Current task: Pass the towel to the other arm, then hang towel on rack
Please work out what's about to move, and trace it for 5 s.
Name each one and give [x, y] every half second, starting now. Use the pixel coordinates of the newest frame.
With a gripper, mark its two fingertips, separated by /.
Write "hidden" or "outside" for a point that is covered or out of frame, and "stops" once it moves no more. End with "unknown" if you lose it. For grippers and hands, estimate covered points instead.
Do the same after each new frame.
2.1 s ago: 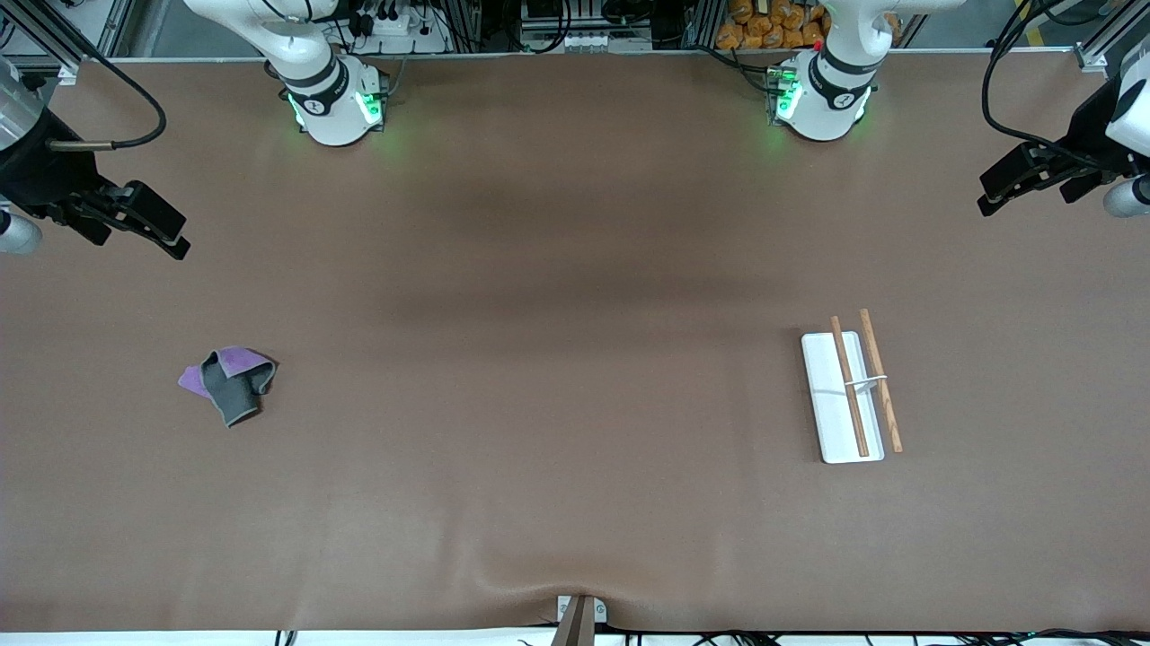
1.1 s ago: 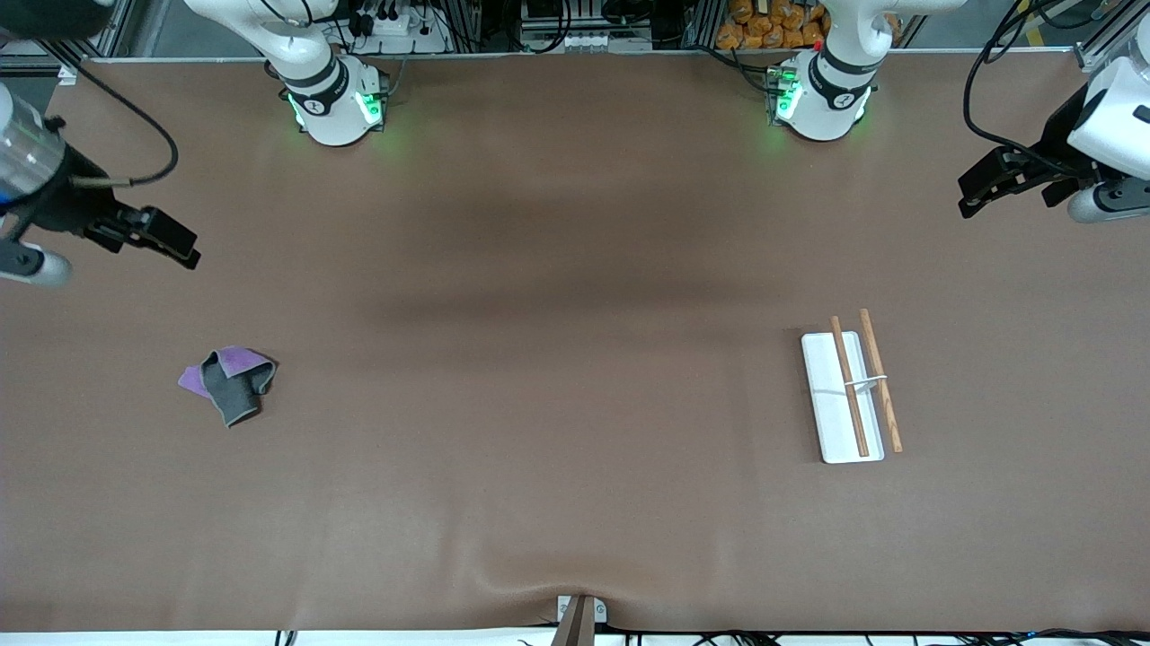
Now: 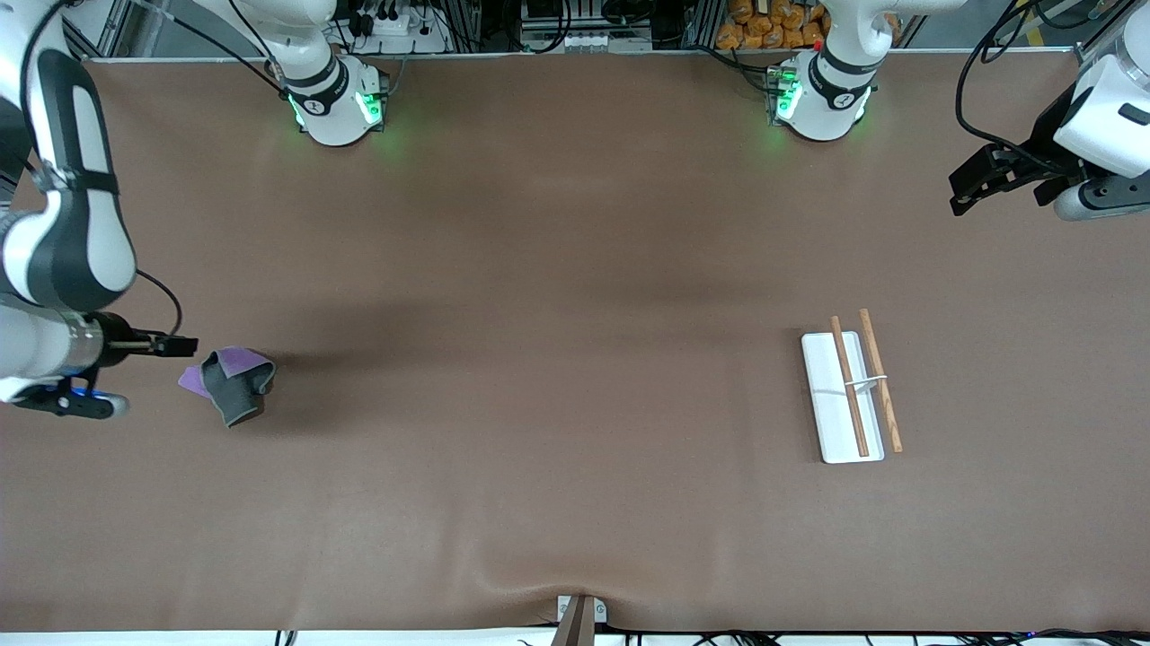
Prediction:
purple and grey towel: [232, 382] [232, 382] [232, 382] [232, 382] [232, 382] [236, 381] [244, 371] [291, 352] [372, 338] [458, 325] [523, 309]
robot's left gripper: [957, 209]/[1034, 199] [958, 203]/[1034, 193] [962, 193]/[1039, 183] [958, 191]/[1036, 181] [955, 190]/[1032, 181] [954, 190]/[1030, 181] [954, 190]/[1030, 181] [950, 189]/[1026, 181] [934, 184]/[1011, 177] [869, 198]/[935, 196] [812, 251]/[868, 248]
robot's right gripper: [134, 333]/[191, 342] [177, 346]/[228, 349] [193, 355]/[229, 354] [197, 362]/[230, 359] [220, 358]/[244, 356] [230, 357]/[231, 356] [227, 352]/[228, 352] [271, 334]/[272, 335] [351, 317]/[352, 318] [439, 307]/[440, 307] [514, 303]/[515, 304]

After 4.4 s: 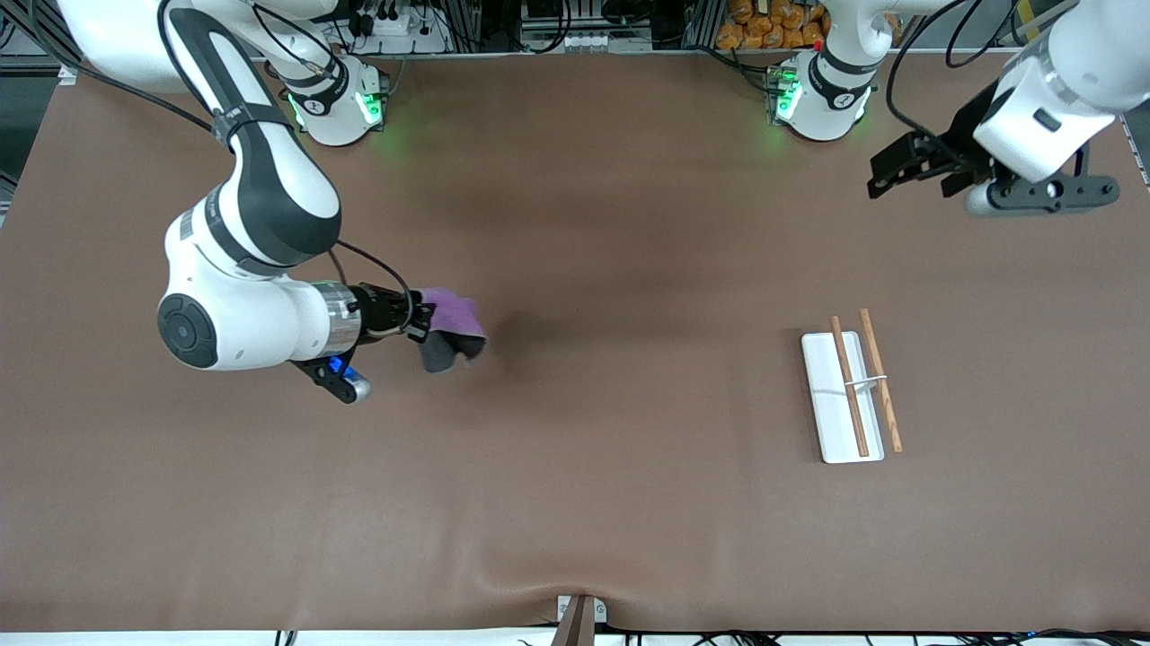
purple and grey towel: [451, 327] [516, 311] [581, 295] [630, 283] [657, 279] [663, 276] [663, 276] [659, 276] [664, 278] [764, 305] [792, 306]
robot's left gripper: [872, 193]/[939, 191] [819, 247]/[875, 244] [755, 303]/[801, 288] [707, 335]/[740, 313] [684, 321]/[712, 298] [691, 300]/[717, 281] [692, 296]/[711, 282] [690, 290]/[701, 282] [703, 291]/[704, 290] [765, 281]/[766, 280] [835, 282]/[836, 282]
robot's right gripper: [432, 307]/[433, 307] [507, 304]/[508, 305] [577, 284]/[578, 285] [637, 251]/[638, 252] [661, 250]/[662, 251] [663, 249]/[664, 250] [663, 249]/[664, 250] [661, 250]/[662, 251] [659, 251]/[660, 252] [635, 250]/[659, 269] [588, 254]/[630, 289]

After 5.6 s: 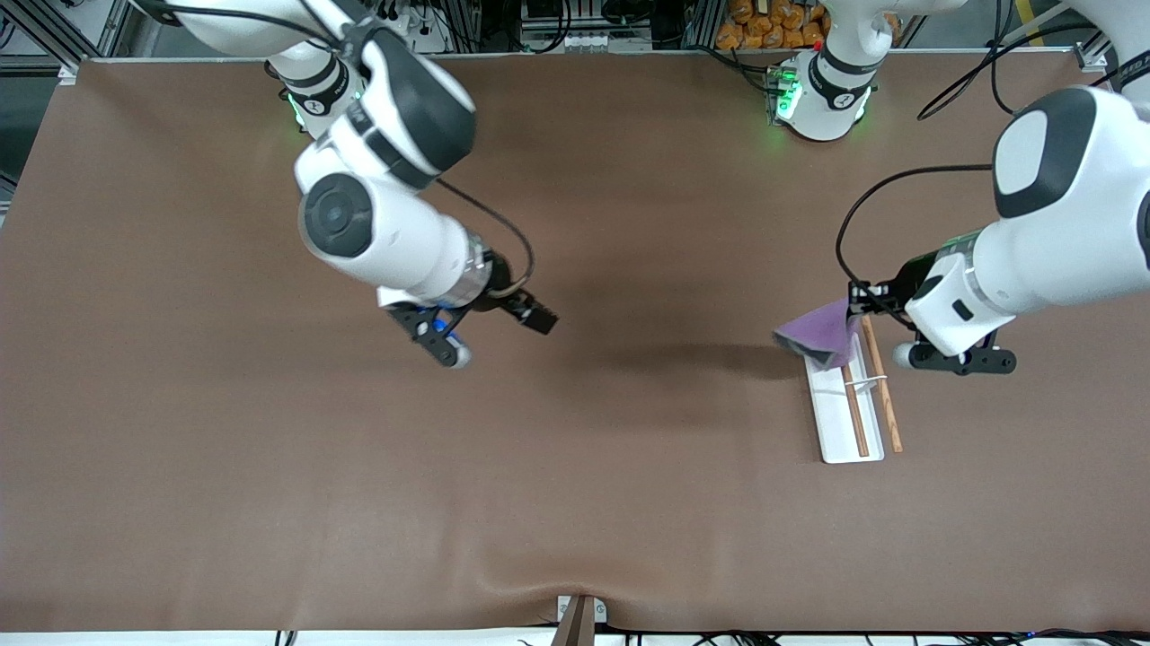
purple and grey towel: [819, 334] [847, 350] [875, 366] [886, 376] [873, 378] [861, 380] stops
robot's left gripper: [851, 308]/[852, 308] [860, 343]/[861, 343] [961, 359]/[961, 359] [970, 360]/[971, 360] [968, 360]/[992, 360] [1025, 340]/[1073, 349] [1053, 289]/[1130, 292] [1055, 264]/[1137, 265] [1057, 261]/[1139, 260] [1045, 261]/[1127, 262] [1027, 255]/[1108, 257]
robot's right gripper: [508, 283]/[551, 318] [407, 313]/[454, 346] [318, 319]/[372, 345] [212, 325]/[275, 339] [138, 314]/[206, 324] [105, 282]/[176, 293] [80, 276]/[152, 286] [44, 268]/[121, 278] [38, 265]/[116, 275] [40, 265]/[117, 275] [47, 260]/[124, 270]

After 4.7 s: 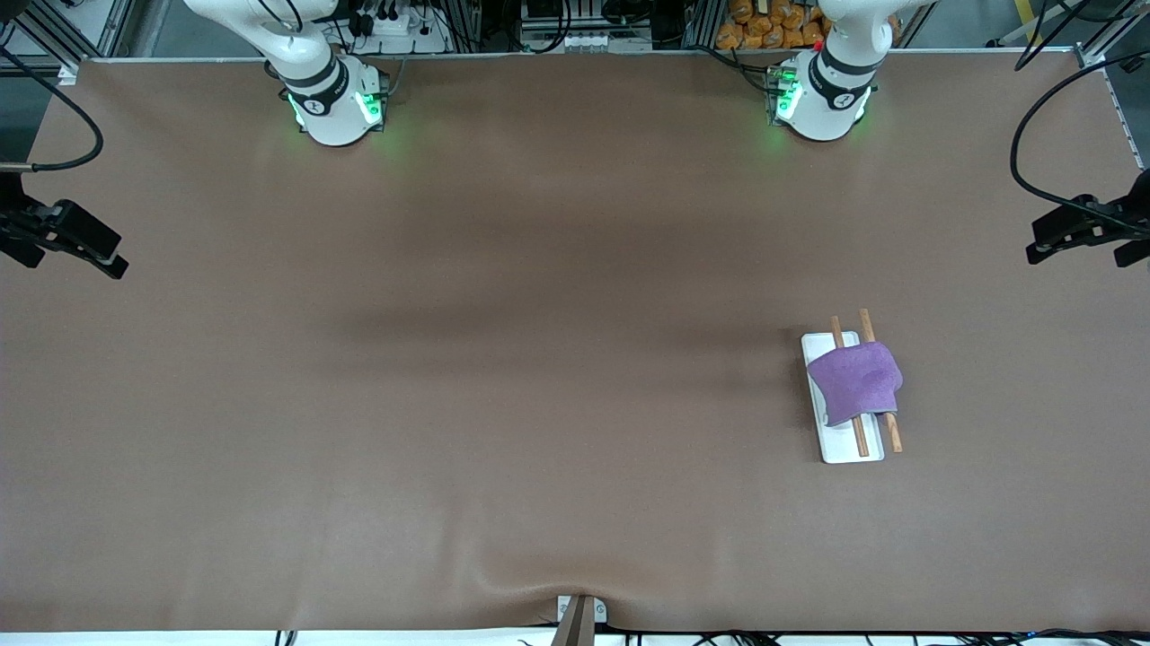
robot's left gripper: [1034, 257]/[1115, 259] [1023, 254]/[1104, 257] [1014, 253]/[1095, 257] [1005, 253]/[1086, 258] [1002, 254]/[1082, 258] [1004, 254]/[1083, 258] [1004, 253]/[1084, 258] [998, 252]/[1078, 257] [968, 235]/[1048, 228] [981, 234]/[1058, 226] [973, 226]/[1052, 225]
robot's right gripper: [43, 262]/[120, 272] [51, 257]/[128, 266] [55, 251]/[131, 261] [47, 243]/[122, 254] [48, 242]/[124, 254] [51, 243]/[127, 253] [47, 241]/[124, 252] [49, 241]/[126, 251] [57, 244]/[133, 253] [79, 261]/[151, 271] [80, 261]/[152, 271]

